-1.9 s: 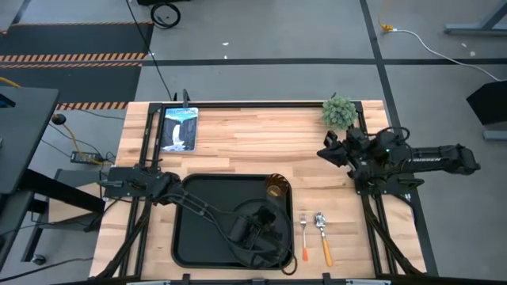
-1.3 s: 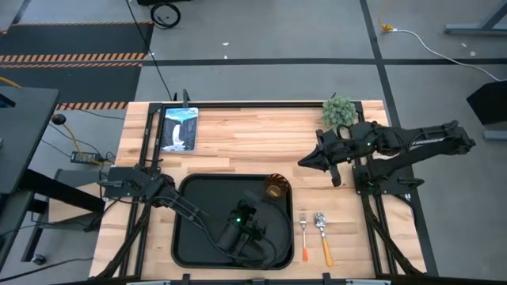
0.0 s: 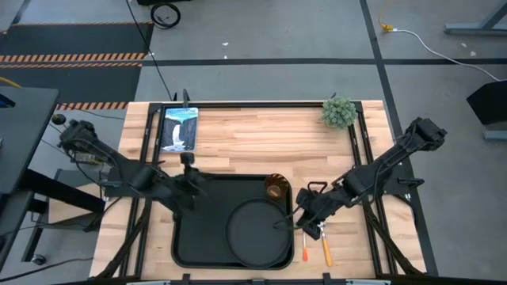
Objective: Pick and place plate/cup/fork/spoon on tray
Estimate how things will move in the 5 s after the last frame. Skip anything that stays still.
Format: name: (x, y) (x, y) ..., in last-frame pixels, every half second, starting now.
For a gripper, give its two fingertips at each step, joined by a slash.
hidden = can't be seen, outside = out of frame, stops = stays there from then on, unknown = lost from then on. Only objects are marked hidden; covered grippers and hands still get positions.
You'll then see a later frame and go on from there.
left gripper: (213, 177)/(208, 197) (209, 175)/(204, 181) (203, 170)/(201, 175) stops
right gripper: (296, 224)/(300, 228) (292, 235)/(299, 239) (291, 239)/(300, 245) (289, 240)/(300, 246) (290, 239)/(303, 244) (293, 239)/(307, 242) (299, 240)/(313, 243) (307, 241)/(319, 245) (297, 239)/(311, 241) stops

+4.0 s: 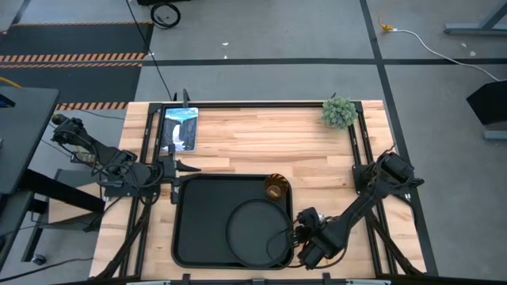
fork with red-orange handle: hidden hidden hidden (304, 237) (304, 237) (303, 236) (294, 234) (272, 230) (250, 226) (237, 232) (226, 212)
left gripper: (201, 170)/(200, 175) (201, 170)/(200, 175) (201, 170)/(200, 175) (201, 170)/(200, 175) (201, 170)/(200, 175) (201, 170)/(200, 175) (201, 172)/(199, 177) (199, 177)/(197, 184) (197, 182)/(195, 190) (185, 210)/(181, 213) (184, 212)/(181, 219)
right gripper: (297, 239)/(311, 241) (299, 240)/(310, 241) (300, 240)/(309, 241) (302, 241)/(307, 241) (301, 240)/(306, 241) (301, 239)/(306, 240) (292, 238)/(296, 239) (271, 234)/(274, 237) (250, 230)/(253, 235) (235, 229)/(238, 234) (226, 212)/(227, 217)

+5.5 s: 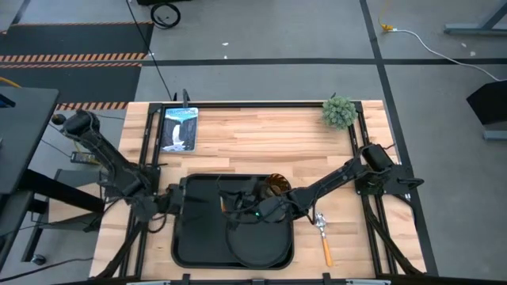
fork with red-orange handle: (221, 194) (226, 187) (229, 182) (230, 183) (231, 183) (226, 189) (218, 198) (210, 207) (205, 209) (210, 221) (215, 228)
left gripper: (208, 202)/(203, 217) (220, 193)/(217, 209) (227, 188)/(226, 202) (229, 188)/(229, 198) (231, 188)/(232, 195) (227, 194)/(228, 198) (219, 203)/(219, 207) (211, 212)/(211, 216) (207, 216)/(206, 220) (210, 230)/(208, 234) (213, 238)/(211, 241)
right gripper: (219, 192)/(221, 196) (224, 183)/(225, 187) (227, 178)/(228, 182) (227, 178)/(229, 182) (228, 177)/(229, 182) (229, 183)/(230, 190) (230, 191)/(230, 203) (232, 200)/(230, 216) (231, 204)/(228, 220) stops

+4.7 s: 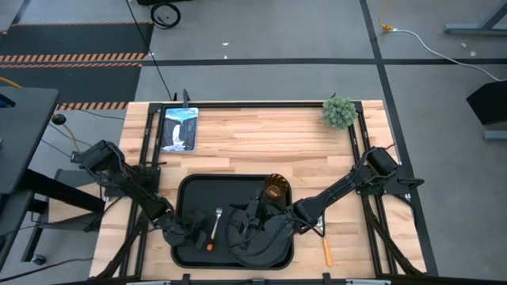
left gripper: (213, 238)/(211, 241) (214, 238)/(211, 241) (214, 237)/(212, 241) (214, 235)/(212, 240) (213, 227)/(211, 237) (212, 219)/(209, 235) (209, 218)/(206, 232) (207, 220)/(203, 230) stops
right gripper: (229, 205)/(226, 221) (227, 206)/(224, 222) (226, 208)/(223, 223) (225, 210)/(222, 225) (227, 213)/(225, 228) (230, 216)/(228, 232) (240, 213)/(241, 229) (263, 216)/(266, 230) (288, 226)/(295, 236) (299, 231)/(310, 237) (307, 233)/(319, 237)

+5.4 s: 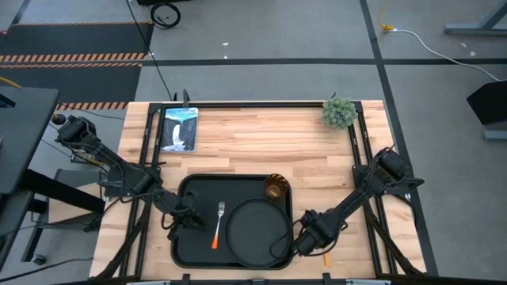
spoon with yellow-orange handle: (324, 239) (325, 239) (325, 239) (325, 239) (326, 239) (327, 239) (326, 239) (324, 239) hidden (270, 236) (234, 210)
right gripper: (311, 234)/(323, 237) (313, 234)/(326, 235) (315, 234)/(326, 235) (317, 235)/(327, 235) (320, 235)/(327, 235) (321, 236)/(328, 236) (322, 237)/(328, 236) (318, 237)/(323, 237) (301, 236)/(306, 237) (268, 234)/(272, 237) (232, 207)/(234, 211)

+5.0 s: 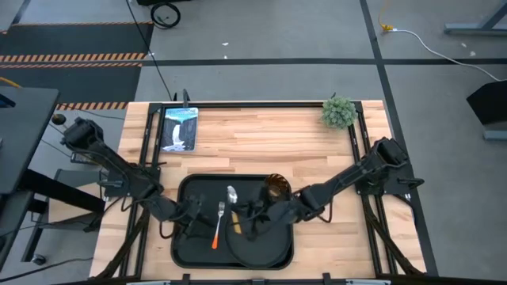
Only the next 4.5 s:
spoon with yellow-orange handle: (234, 210) (224, 200) (224, 199) (223, 196) (224, 195) (226, 188) (223, 178) (212, 171) (205, 179) (202, 190)
left gripper: (215, 224)/(208, 235) (222, 219)/(214, 232) (224, 216)/(216, 230) (225, 210)/(219, 224) (227, 202)/(225, 214) (228, 201)/(227, 208) (221, 191)/(219, 196) (208, 184)/(204, 189) (201, 194)/(197, 199) (200, 205)/(196, 209)
right gripper: (232, 207)/(234, 211) (223, 198)/(223, 202) (222, 197)/(223, 200) (222, 194)/(223, 198) (223, 193)/(224, 198) (228, 186)/(229, 199) (245, 176)/(244, 193) (264, 162)/(262, 177) (282, 159)/(281, 165) (299, 170)/(298, 173)

